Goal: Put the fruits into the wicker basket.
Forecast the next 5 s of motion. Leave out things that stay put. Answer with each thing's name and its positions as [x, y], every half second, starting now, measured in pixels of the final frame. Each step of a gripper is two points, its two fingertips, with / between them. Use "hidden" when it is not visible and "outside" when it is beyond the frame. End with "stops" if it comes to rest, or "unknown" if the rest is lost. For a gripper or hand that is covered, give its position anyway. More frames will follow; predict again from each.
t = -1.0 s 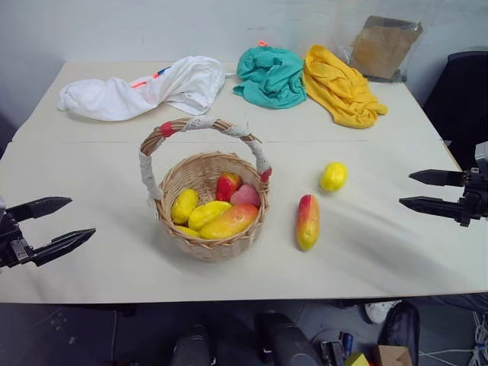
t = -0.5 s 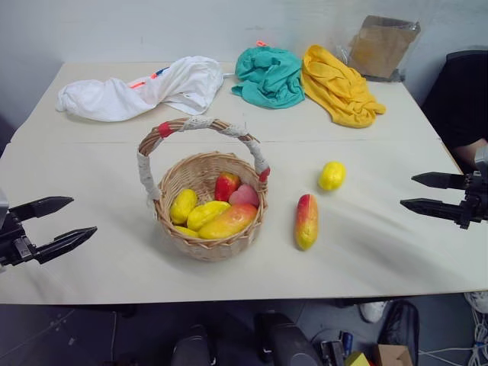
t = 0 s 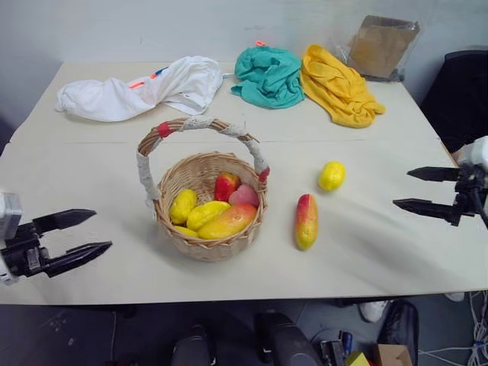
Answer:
red and yellow mango: [307, 222] [307, 222] [305, 221] [285, 209] [258, 192] [248, 184] [238, 176] stops
yellow lemon: [332, 176] [332, 176] [332, 176] [332, 176] [332, 176] [332, 176] [332, 176] [332, 176] [337, 171] [324, 184] [310, 206]
wicker basket with fruit: [208, 197] [208, 197] [208, 197] [208, 197] [211, 196] [227, 190] [243, 185] stops
left gripper: [97, 213]/[112, 242] [159, 224]/[158, 281] [186, 206]/[180, 264] [178, 190]/[176, 244] [160, 174]/[163, 225] [166, 173]/[168, 226] [172, 173]/[173, 227] [175, 172]/[176, 227] [180, 163]/[180, 219] [184, 156]/[183, 213] [185, 155]/[183, 213]
right gripper: [406, 173]/[392, 201] [337, 188]/[344, 230] [300, 202]/[310, 234] [278, 197]/[284, 226] [263, 180]/[265, 213] [284, 173]/[288, 207] [304, 165]/[311, 201] [340, 148]/[325, 175] [339, 156]/[322, 176] [319, 172]/[307, 192] [296, 187]/[294, 217]

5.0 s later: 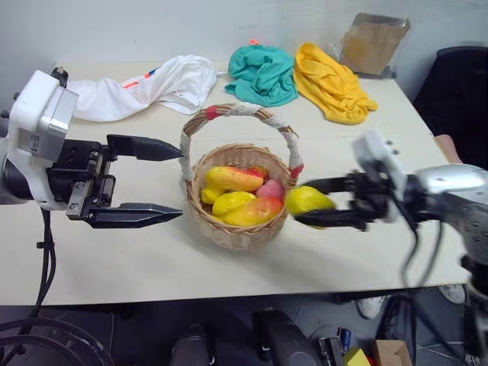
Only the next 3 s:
red and yellow mango: [237, 178] [237, 178] [237, 178] [237, 178] [264, 163] [333, 144] [372, 147]
yellow lemon: [310, 206] [256, 203] [223, 201] [223, 201] [240, 174] [302, 146] [342, 144]
wicker basket with fruit: [243, 185] [247, 185] [249, 185] [249, 185] [274, 168] [339, 149] [371, 154]
left gripper: [185, 155]/[183, 213] [187, 156]/[185, 213] [188, 153]/[185, 208] [192, 146]/[189, 201] [195, 143]/[192, 199] [199, 139]/[196, 193] [201, 136]/[198, 187]
right gripper: [296, 187]/[294, 217] [278, 182]/[277, 206] [296, 173]/[285, 196] [299, 148]/[275, 167] [321, 145]/[308, 154] [385, 137]/[375, 143] [416, 148]/[403, 155]

